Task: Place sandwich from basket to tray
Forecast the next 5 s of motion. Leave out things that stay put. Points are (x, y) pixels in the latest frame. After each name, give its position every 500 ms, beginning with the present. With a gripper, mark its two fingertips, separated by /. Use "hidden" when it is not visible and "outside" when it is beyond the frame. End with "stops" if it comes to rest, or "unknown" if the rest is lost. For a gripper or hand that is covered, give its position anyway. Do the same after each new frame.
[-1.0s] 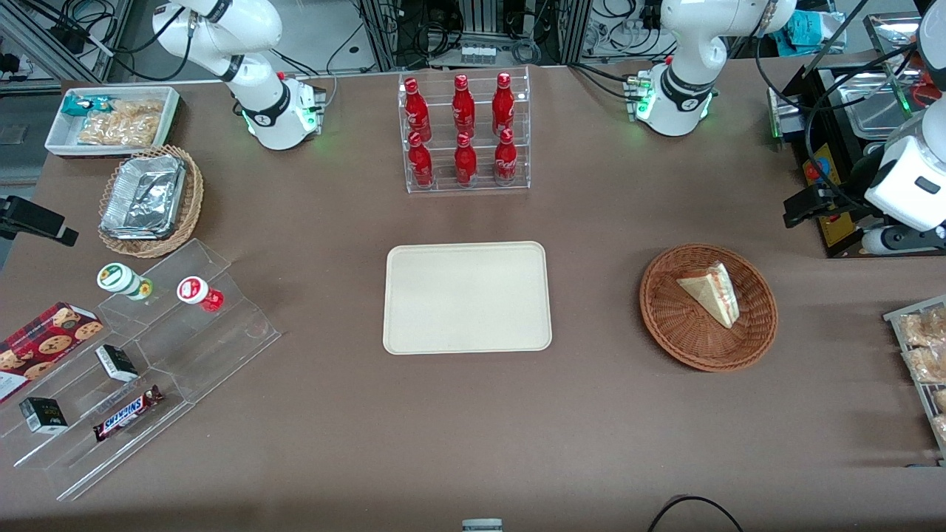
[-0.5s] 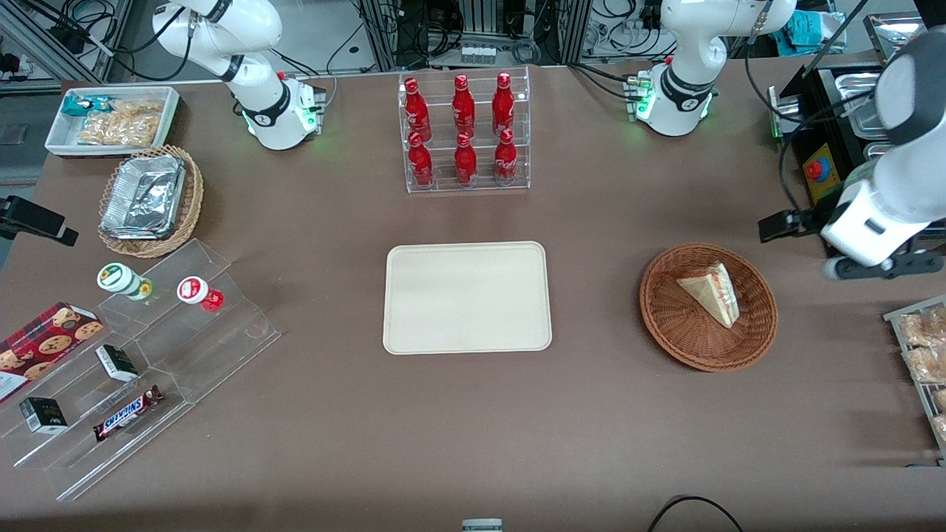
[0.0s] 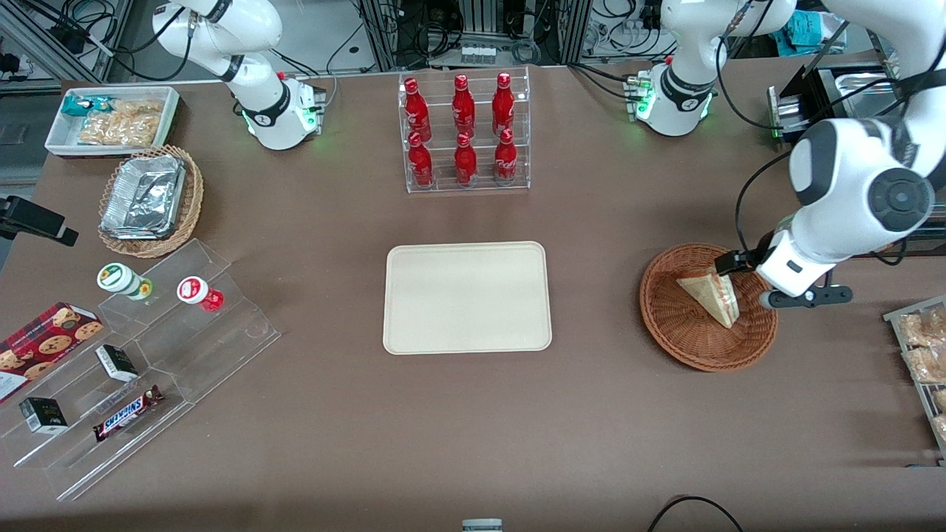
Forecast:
wrapped triangular sandwich: (711, 293) (711, 293) (711, 293) (700, 292) (669, 292) (638, 291) (586, 297) (510, 307) (475, 306) stops
gripper: (723, 271)/(769, 267) (712, 282)/(748, 265) (714, 296)/(735, 266) (706, 291)/(721, 268) (709, 284)/(713, 278) (671, 264)/(677, 261) (586, 278)/(592, 277) (507, 291)/(513, 289) (470, 288)/(476, 287) (463, 286)/(475, 283) (449, 285)/(489, 273)

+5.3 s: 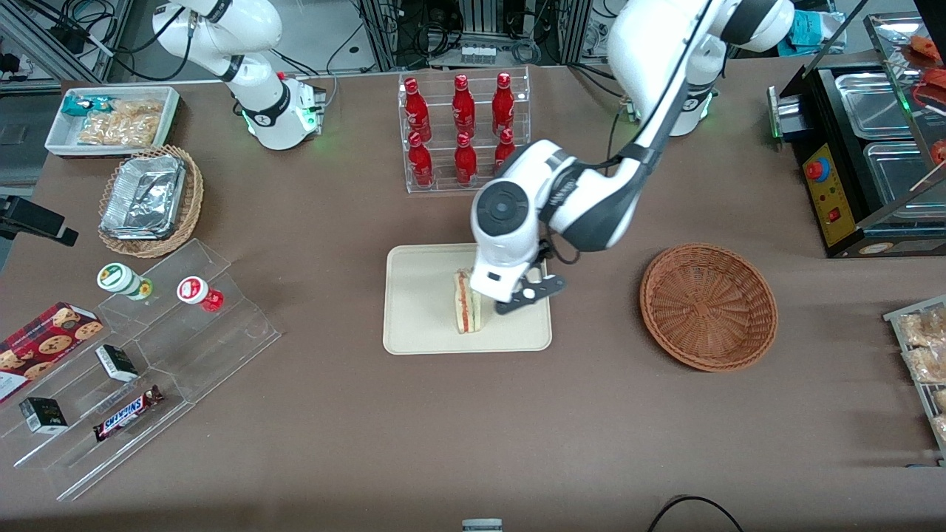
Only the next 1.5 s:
gripper: (494, 282)/(534, 265) (585, 282)/(628, 265) (650, 246)/(697, 234) (710, 217)/(761, 210)

